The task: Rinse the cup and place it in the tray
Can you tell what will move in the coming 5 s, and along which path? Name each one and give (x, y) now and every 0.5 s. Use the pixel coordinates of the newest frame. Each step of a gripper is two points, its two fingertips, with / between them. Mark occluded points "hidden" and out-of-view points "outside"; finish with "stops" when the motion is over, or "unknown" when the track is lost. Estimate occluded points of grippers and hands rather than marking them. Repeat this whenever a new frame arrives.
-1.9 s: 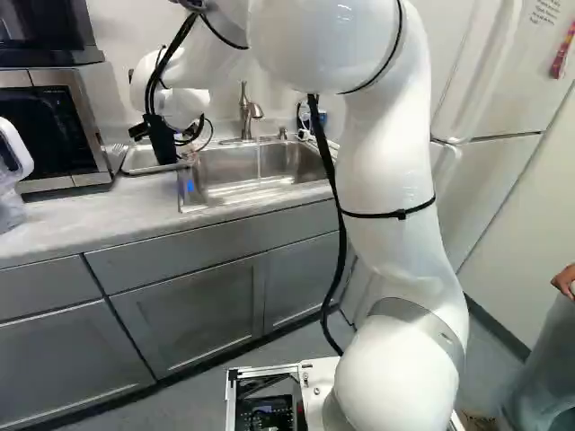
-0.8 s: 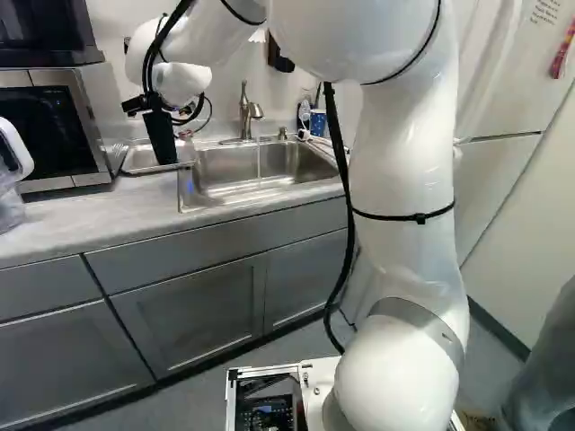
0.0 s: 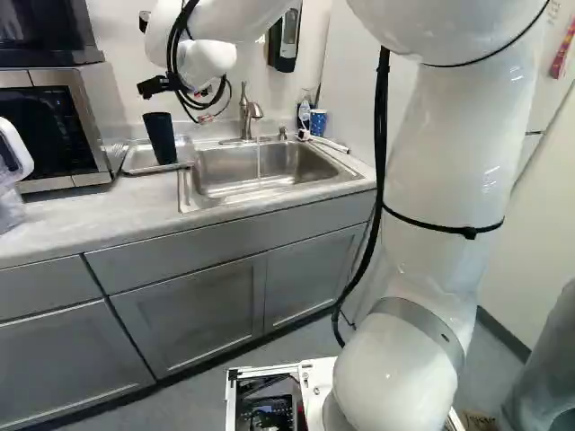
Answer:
black robot gripper: (145, 97)/(191, 92) (161, 84)/(208, 80) (178, 72)/(225, 68) (189, 69)/(235, 66) (197, 71)/(242, 68) (204, 74)/(249, 70) (209, 71)/(253, 69) (210, 73)/(253, 70) (209, 76)/(250, 74) stops

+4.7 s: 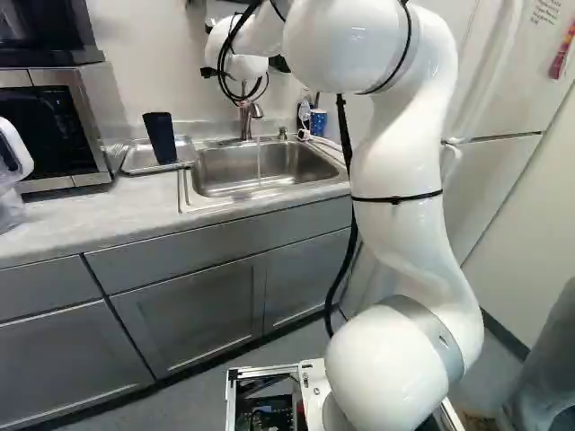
black robot gripper: (206, 76)/(246, 74) (206, 77)/(247, 74) (206, 78)/(247, 75) (207, 80)/(248, 77) (208, 83)/(249, 79) (210, 82)/(251, 79) (209, 79)/(250, 76) (206, 78)/(247, 75) (205, 79)/(246, 76) (205, 82)/(246, 78) (207, 88)/(248, 84)

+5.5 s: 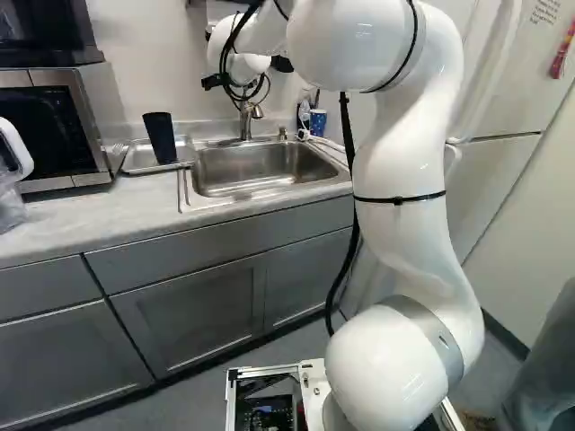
black robot gripper: (207, 90)/(248, 86) (204, 89)/(246, 85) (201, 90)/(245, 86) (195, 92)/(241, 89) (198, 102)/(244, 99) (201, 111)/(247, 109) (206, 120)/(251, 119) (216, 126)/(260, 126) (225, 131)/(269, 132) stops

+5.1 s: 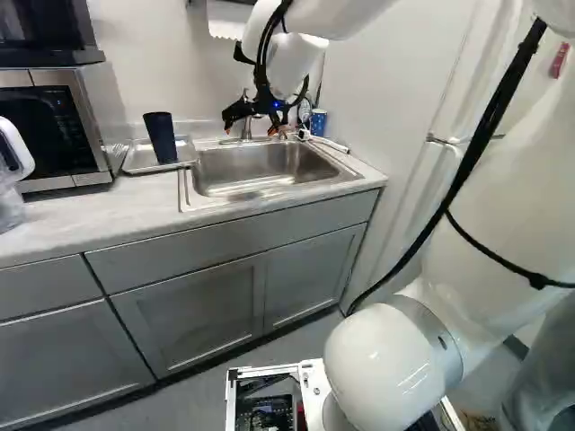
metal faucet handle: (244, 96) (247, 95) hidden hidden hidden hidden hidden hidden hidden hidden (268, 91)
black robot gripper: (227, 132)/(270, 134) (227, 132)/(270, 134) (227, 132)/(270, 134) (227, 132)/(270, 134) (227, 132)/(270, 134) (227, 132)/(270, 134) (227, 132)/(270, 134) (230, 135)/(273, 136) (236, 139)/(279, 140) (248, 148)/(291, 148) (263, 161)/(307, 161)

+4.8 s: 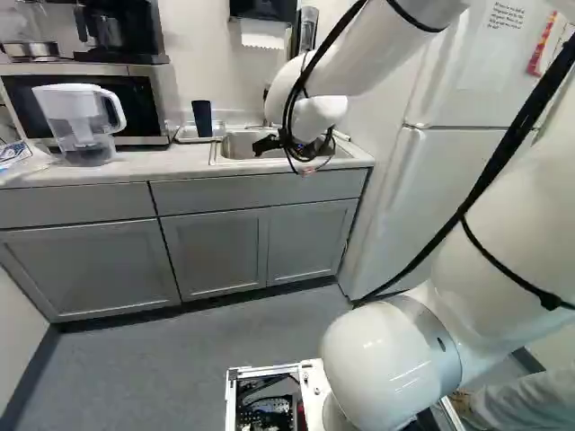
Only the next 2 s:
black robot gripper: (257, 155)/(300, 155) (273, 171)/(317, 170) (283, 183)/(328, 181) (288, 193)/(335, 191) (292, 199)/(340, 198)

